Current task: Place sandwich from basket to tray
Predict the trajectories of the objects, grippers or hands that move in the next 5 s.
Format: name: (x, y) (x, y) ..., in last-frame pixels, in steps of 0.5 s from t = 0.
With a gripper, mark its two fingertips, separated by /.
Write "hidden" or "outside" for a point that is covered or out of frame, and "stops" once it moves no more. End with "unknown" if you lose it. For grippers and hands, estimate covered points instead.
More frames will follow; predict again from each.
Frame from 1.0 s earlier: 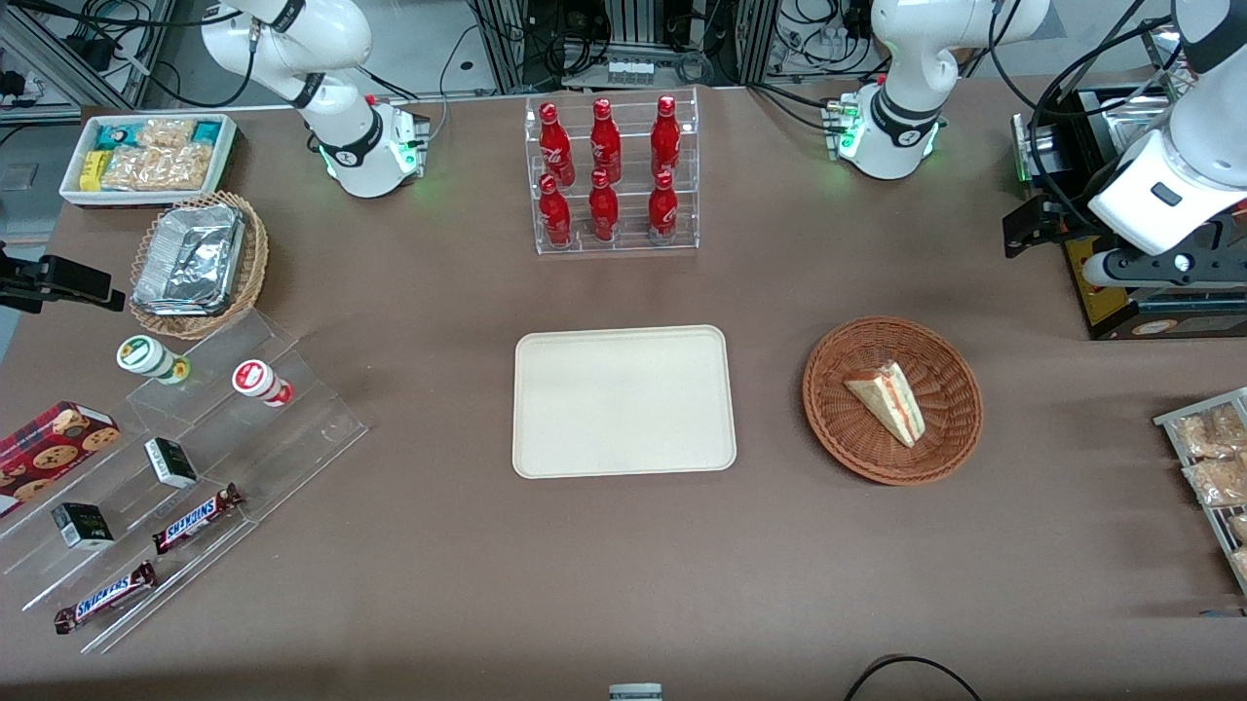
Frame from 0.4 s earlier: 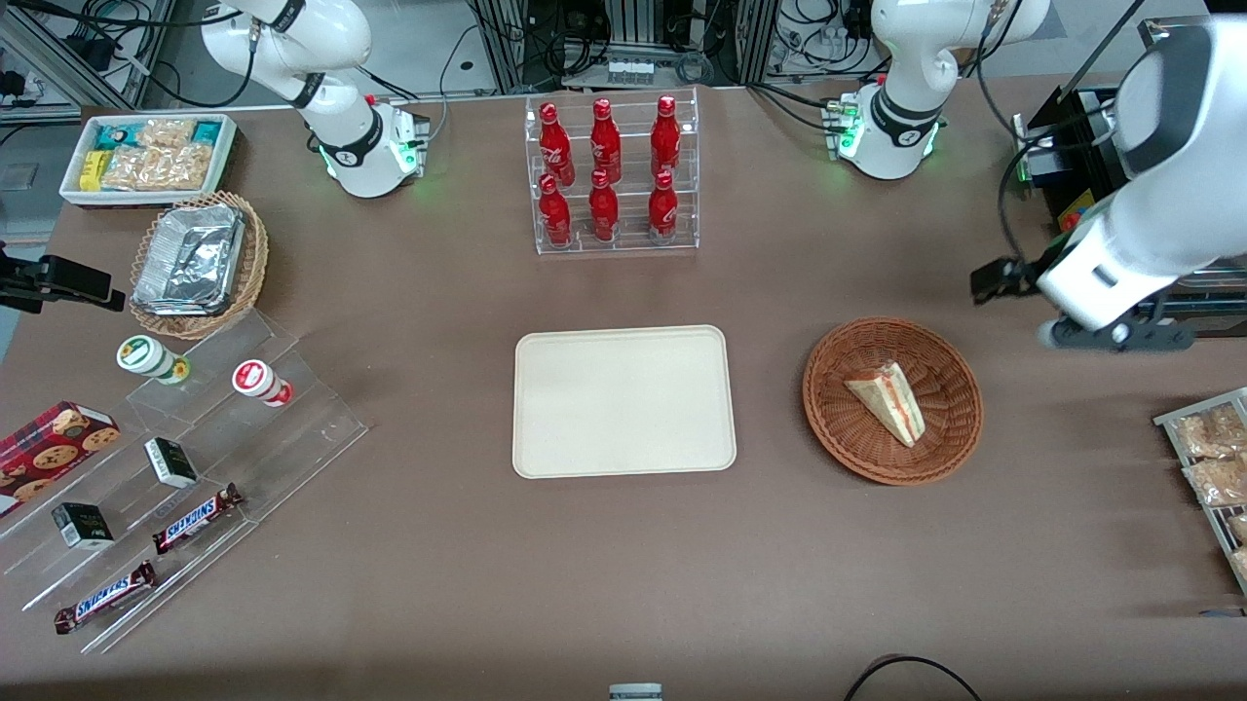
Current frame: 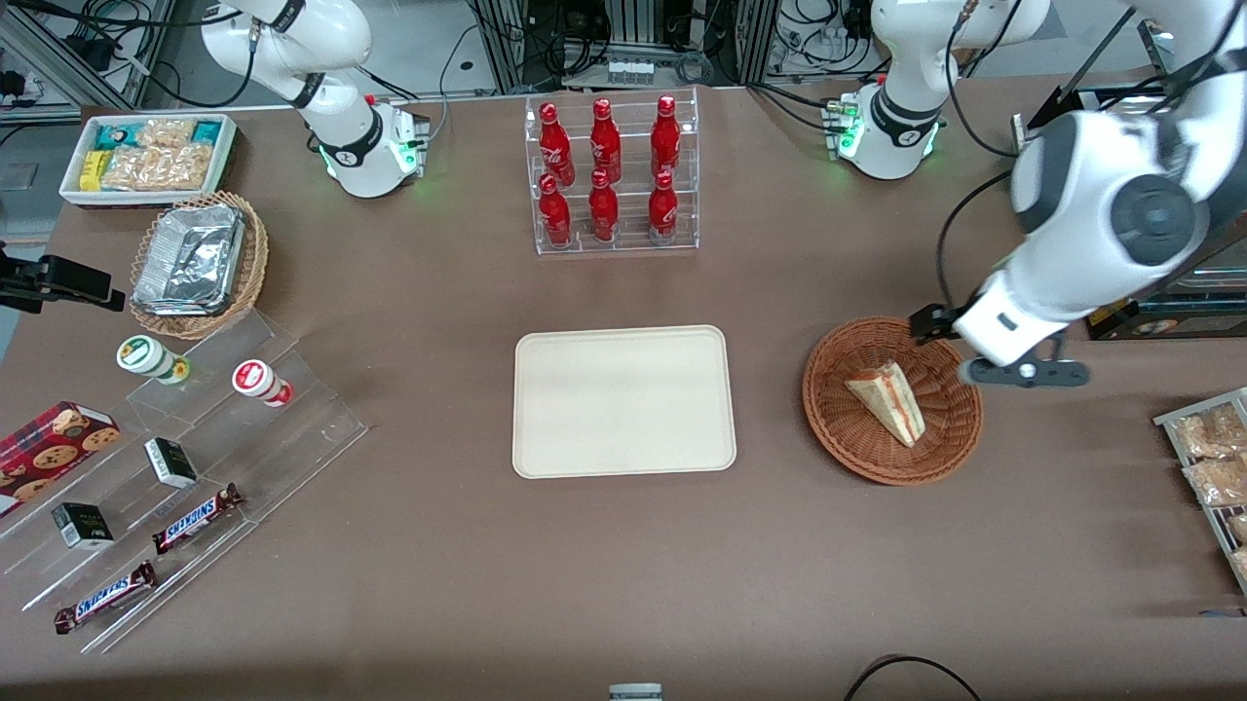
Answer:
triangular sandwich: (888, 401) (888, 401) (888, 404) (888, 405) (888, 405) (888, 410) (841, 421) (780, 426) (698, 417) (634, 411) (628, 413)
gripper: (921, 340)/(987, 342) (874, 363)/(931, 355) (877, 384)/(919, 355) (874, 392)/(906, 355) (866, 398)/(896, 363) (873, 394)/(886, 380) (879, 380)/(887, 375) (761, 386)/(771, 383) (670, 379)/(679, 377) (622, 381)/(631, 379) (616, 385)/(624, 383)

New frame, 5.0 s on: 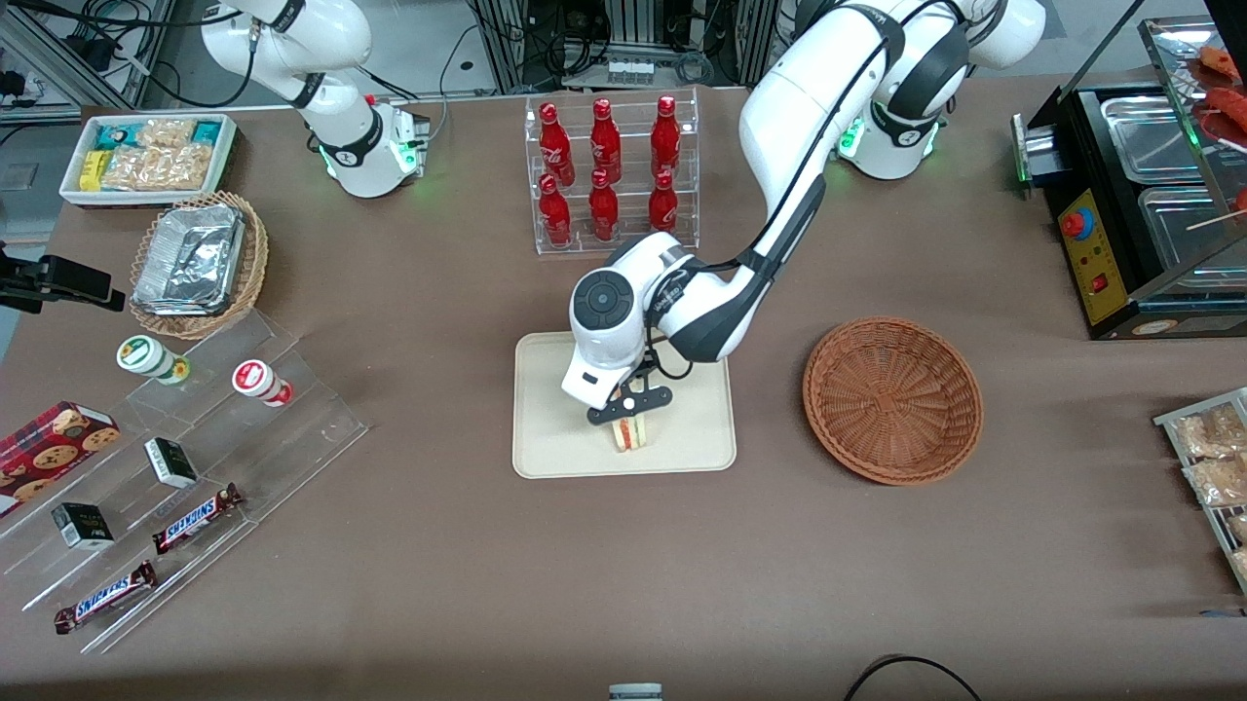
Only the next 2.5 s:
gripper: (616, 385)/(624, 383) (607, 390)/(631, 383) (590, 376)/(646, 362) (696, 379)/(759, 366) (841, 375)/(910, 371) (951, 333)/(1024, 338)

